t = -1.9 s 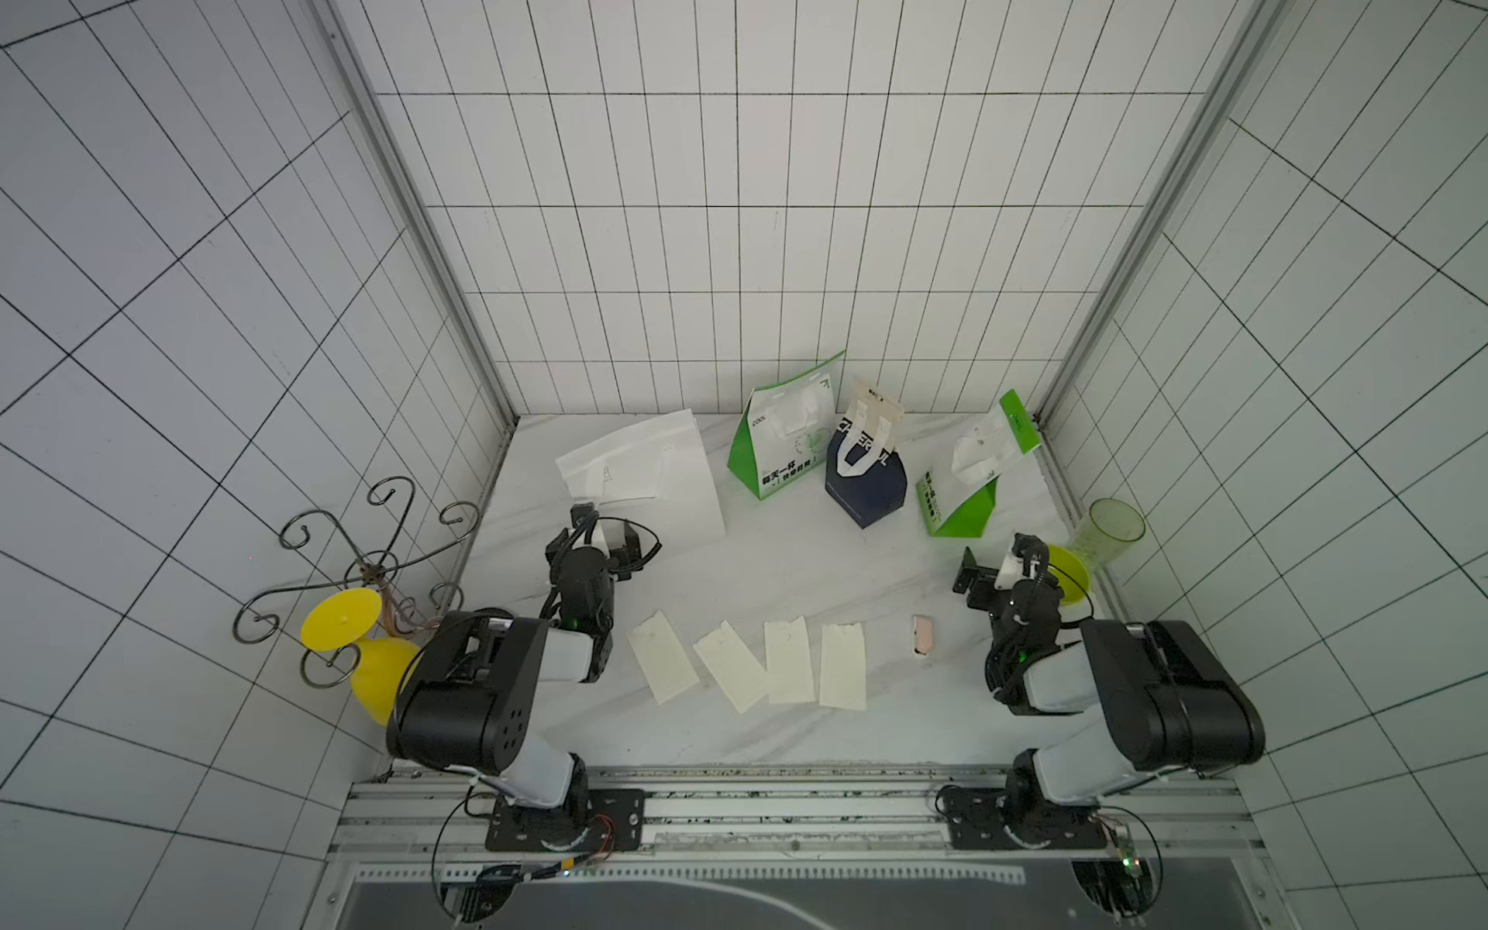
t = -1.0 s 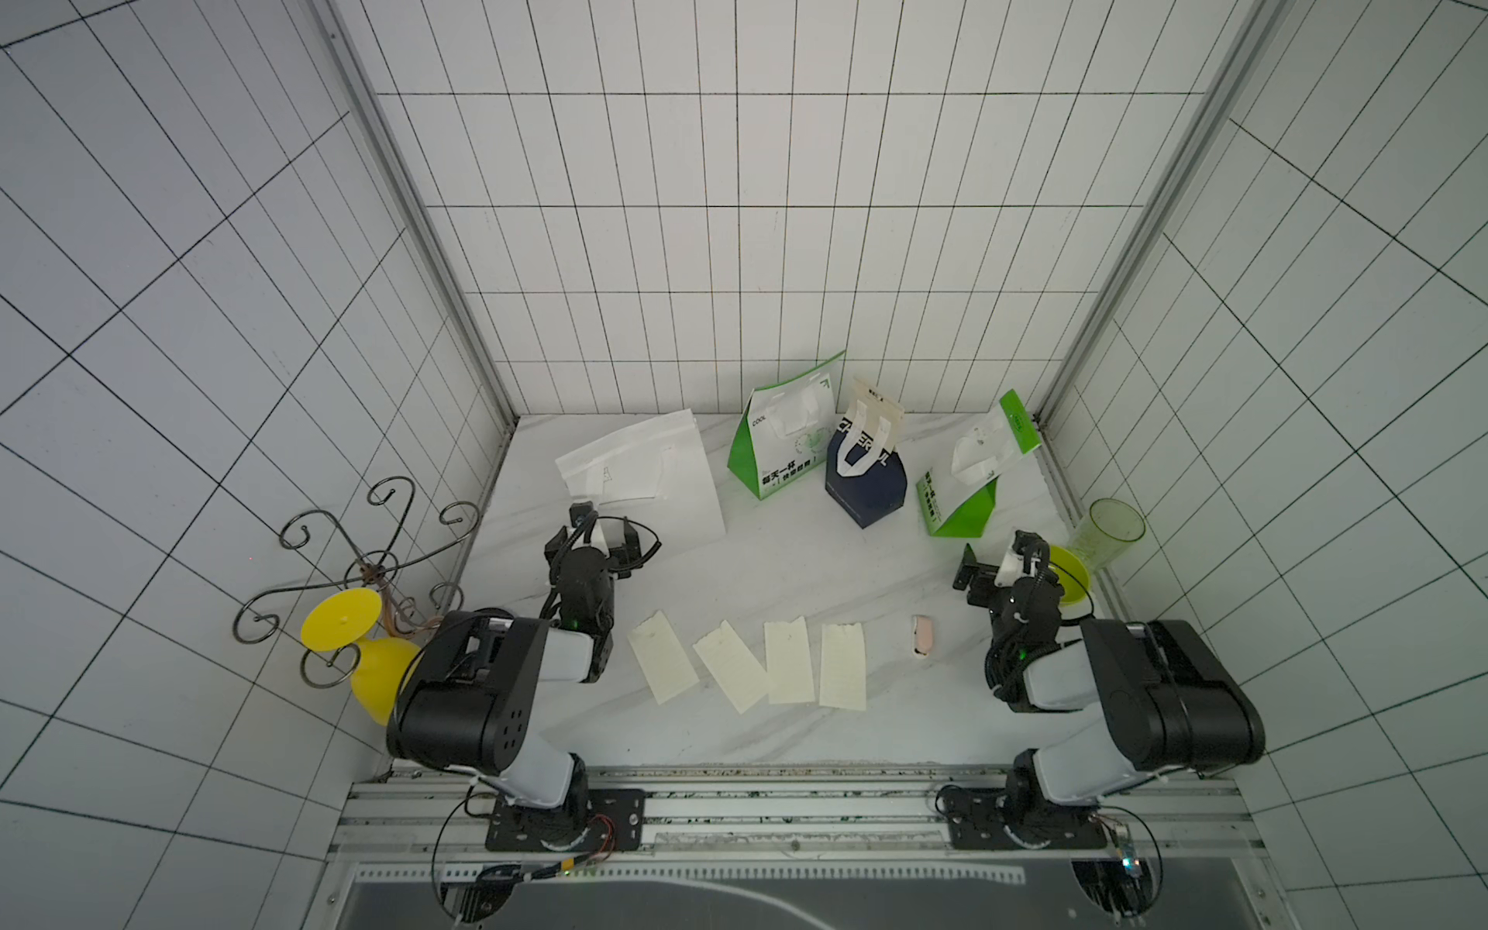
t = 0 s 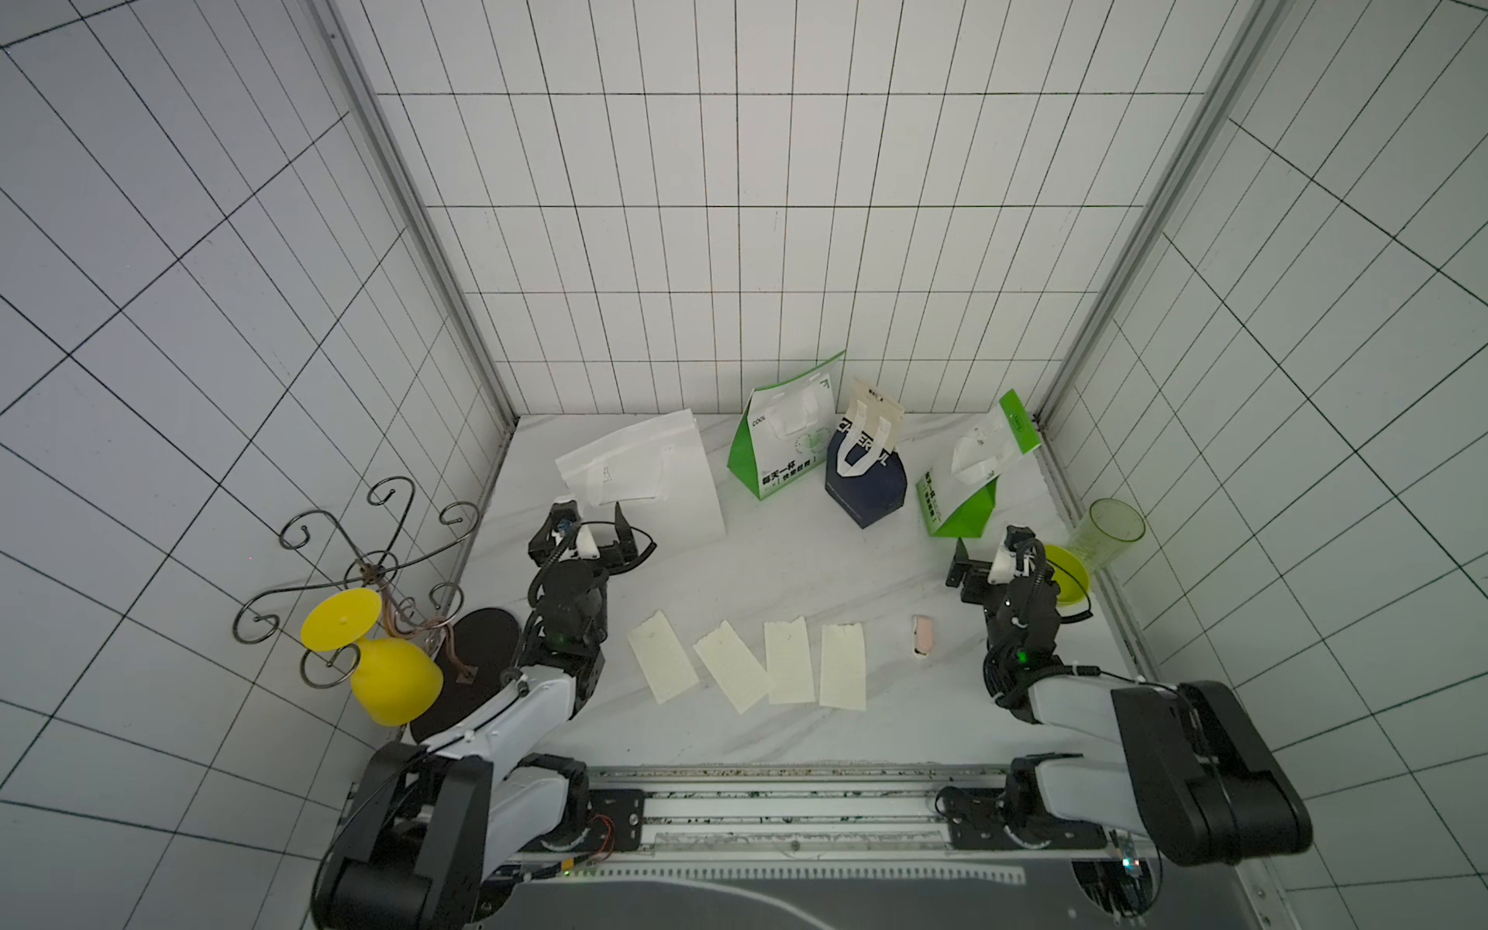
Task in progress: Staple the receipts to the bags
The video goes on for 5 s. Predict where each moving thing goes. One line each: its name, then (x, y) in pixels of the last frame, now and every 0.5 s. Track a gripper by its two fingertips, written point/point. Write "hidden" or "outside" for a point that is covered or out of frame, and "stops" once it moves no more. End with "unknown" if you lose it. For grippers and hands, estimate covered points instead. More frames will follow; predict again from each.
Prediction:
white paper bag: (644, 493) (644, 493) (644, 493) (644, 493) (644, 493) (642, 492) (651, 493) (707, 503) (728, 502) stops
robot's left gripper: (553, 518)/(614, 507) (518, 482)/(572, 451) (596, 386)/(644, 381) (622, 392)/(664, 393) (597, 451)/(640, 443) (622, 446)/(667, 442) (623, 445)/(668, 442) (635, 448)/(678, 445) (640, 481)/(683, 480) (608, 521)/(655, 516) (598, 547)/(644, 540)
robot's right gripper: (960, 541)/(1021, 549) (950, 511)/(1007, 532) (896, 533)/(945, 543) (807, 503)/(840, 493) (721, 478)/(743, 465) (700, 486)/(710, 480) (703, 482)/(703, 481) (771, 505)/(771, 504) (792, 503)/(802, 493) (773, 539)/(791, 521) (697, 669)/(714, 648)

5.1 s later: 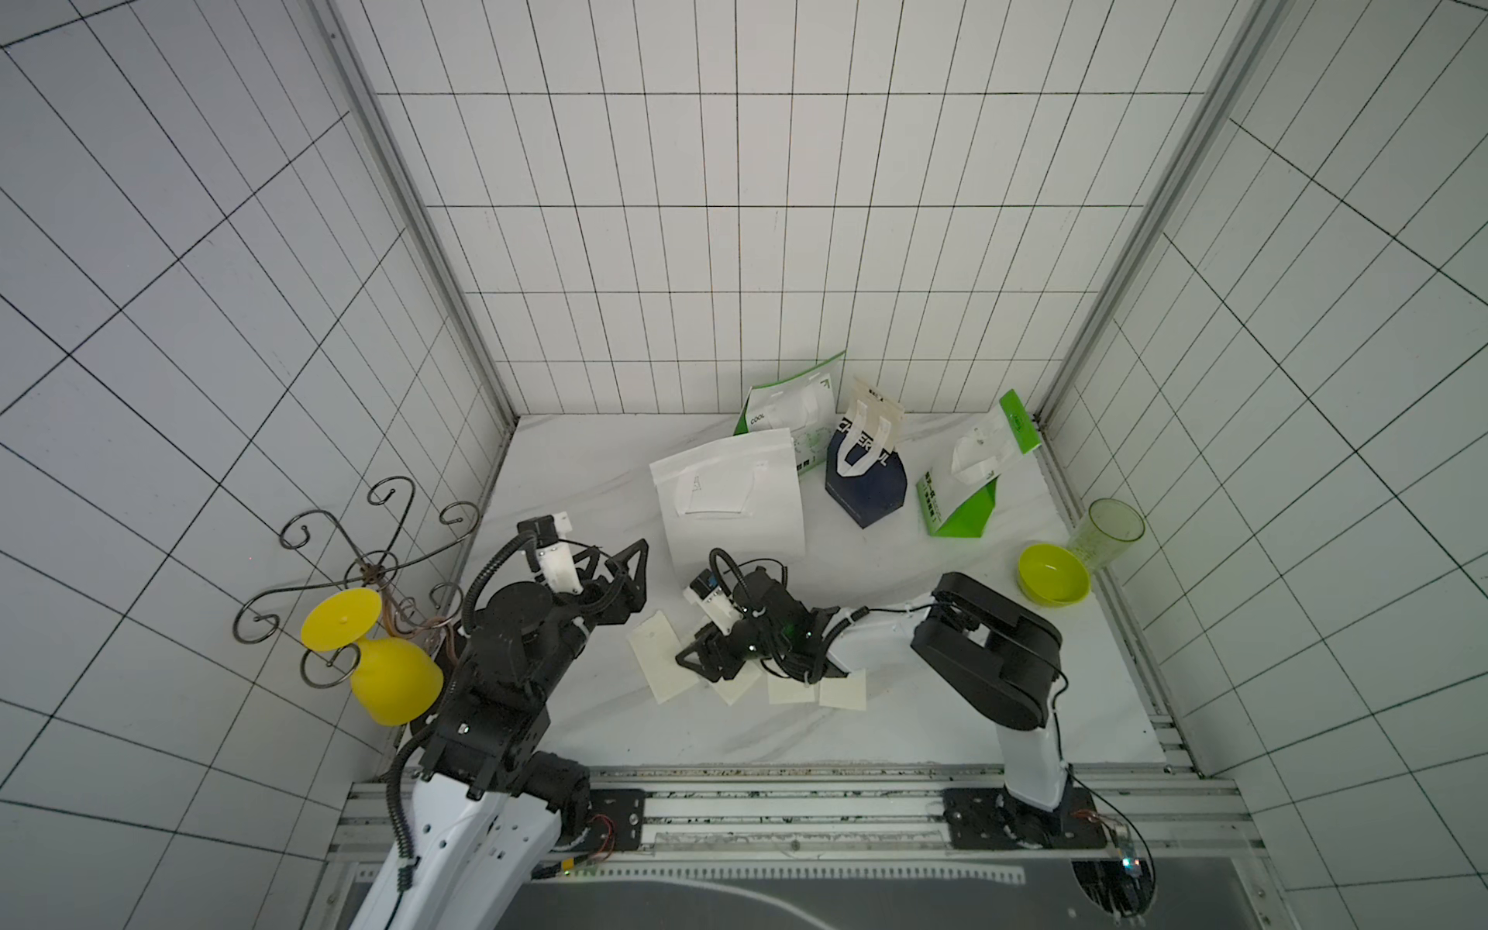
cream paper receipt: (663, 658) (663, 658) (660, 667) (672, 628) (723, 578) (736, 534) (723, 495) (718, 484) stops
robot's left gripper: (599, 550)/(644, 543) (603, 550)/(649, 547) (602, 552)/(649, 549) (602, 533)/(650, 530) (650, 431)/(688, 433) (670, 412)/(694, 419) (681, 428)/(699, 435) (678, 429)/(698, 438) (694, 449)/(711, 457) stops
robot's right gripper: (677, 657)/(695, 636) (656, 628)/(675, 610) (651, 632)/(654, 629) (662, 598)/(663, 597) (744, 533)/(745, 531) (733, 499)/(734, 498) (731, 461)/(731, 461) (728, 445)/(729, 445) stops

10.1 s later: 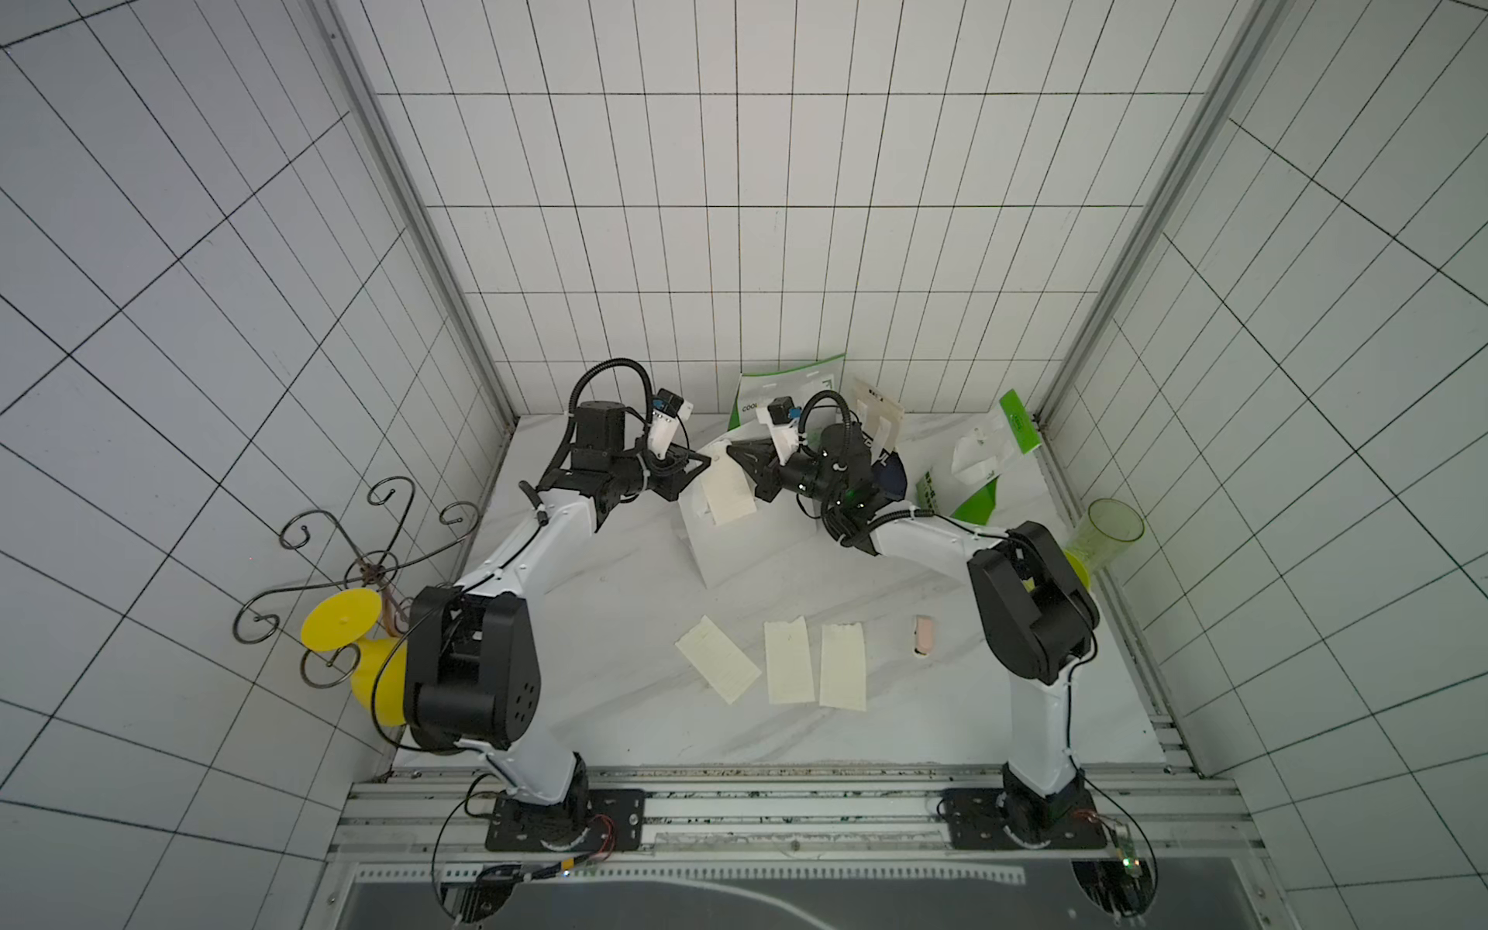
white paper bag: (742, 495) (745, 496) (751, 498) (744, 494) (758, 502) (759, 503) (764, 505) (771, 511) (775, 518) stops
cream paper receipt: (725, 484) (730, 478) (737, 477) (728, 481) (740, 486) (742, 486) (745, 489) (750, 495) (757, 503) stops
small pink stapler: (923, 635) (923, 635) (923, 635) (923, 635) (923, 635) (923, 635) (922, 634) (909, 619) (858, 554) (796, 491) (773, 454)
robot's left gripper: (704, 459)/(710, 463) (708, 460)/(709, 461) (715, 458)/(716, 458) (709, 467)/(710, 468) (717, 469)/(719, 470) (719, 470)/(721, 470) (725, 472)/(726, 473) (730, 475)/(732, 475) (739, 482)/(741, 483) stops
robot's right gripper: (727, 448)/(728, 447) (725, 443)/(727, 440) (759, 430)/(781, 418) (831, 509)/(862, 511) (896, 584)/(930, 593) (906, 613)/(937, 620) (908, 622)/(931, 626) (904, 618)/(920, 620) (843, 541)/(857, 539) (776, 486)/(788, 480) (755, 441)/(767, 435)

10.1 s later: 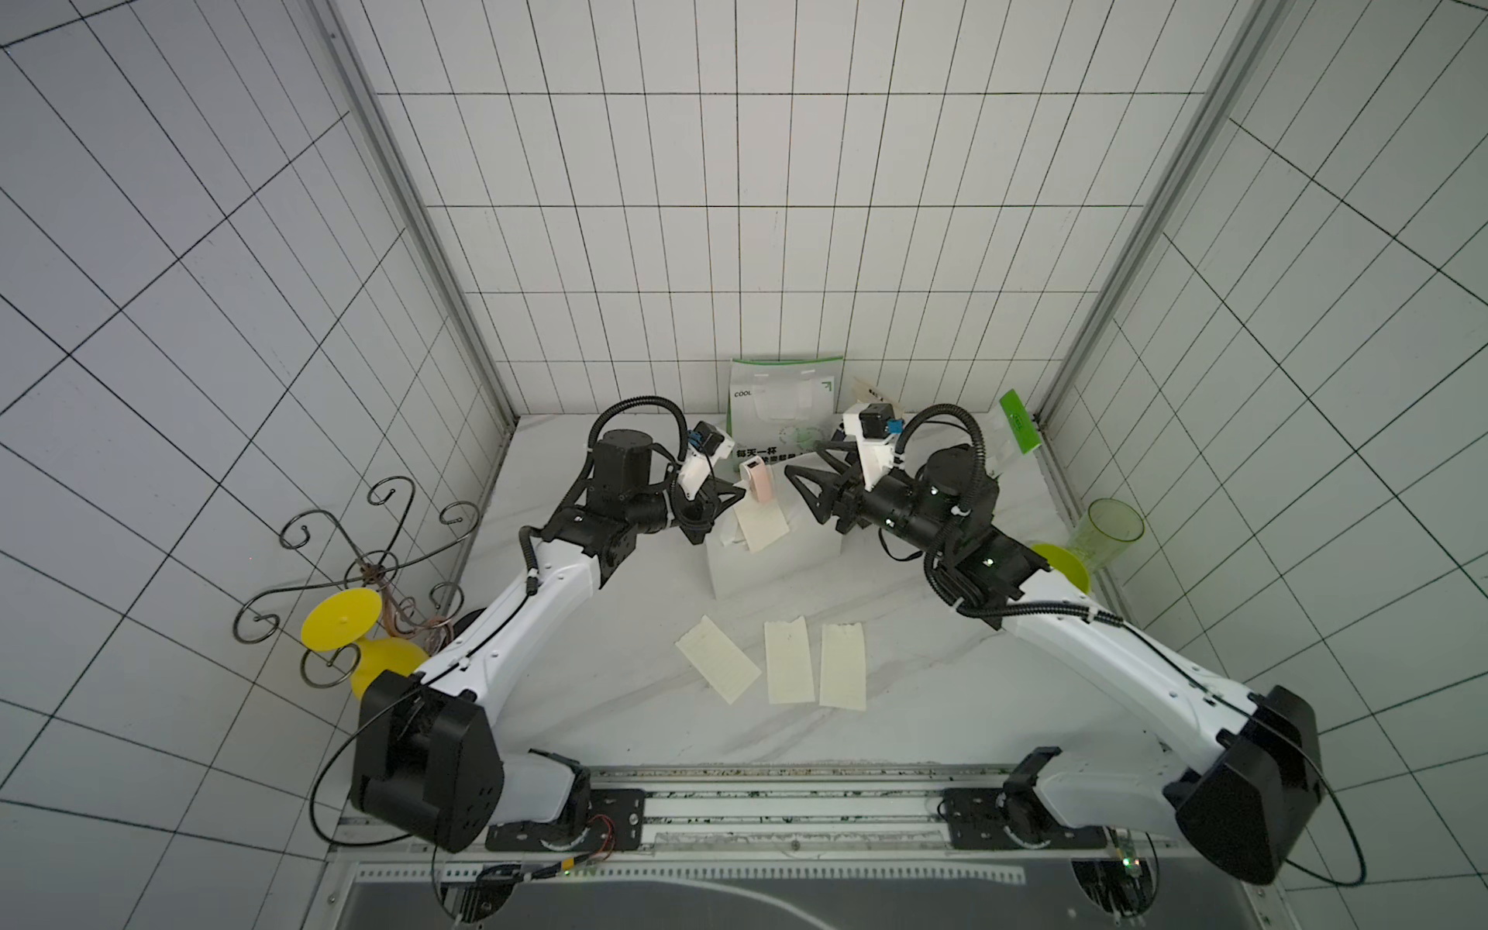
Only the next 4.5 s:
white paper bag: (774, 518) (807, 565) (807, 570) (807, 569) (806, 565) (799, 549) (788, 525) (788, 525) (783, 527) (704, 497)
cream paper receipt: (760, 516) (786, 565) (786, 567) (785, 566) (784, 562) (782, 544) (774, 516) (773, 516) (766, 515) (690, 489)
small pink stapler: (758, 479) (790, 535) (790, 538) (790, 536) (790, 530) (788, 508) (779, 479) (777, 477) (791, 458) (835, 451)
robot's left gripper: (743, 493)/(744, 494) (772, 538)/(773, 540) (773, 542)/(773, 545) (772, 545)/(773, 547) (771, 533)/(772, 535) (766, 512)/(767, 514) (758, 494)/(759, 495) (760, 494)/(761, 495) (758, 495)/(760, 497) (667, 477)/(669, 478)
robot's right gripper: (785, 470)/(812, 448) (795, 507)/(815, 471) (789, 547)/(795, 503) (780, 559)/(781, 524) (777, 536)/(779, 518) (794, 479)/(816, 440) (772, 475)/(802, 451) (763, 477)/(779, 465) (771, 449)/(785, 442) (833, 437)/(849, 431)

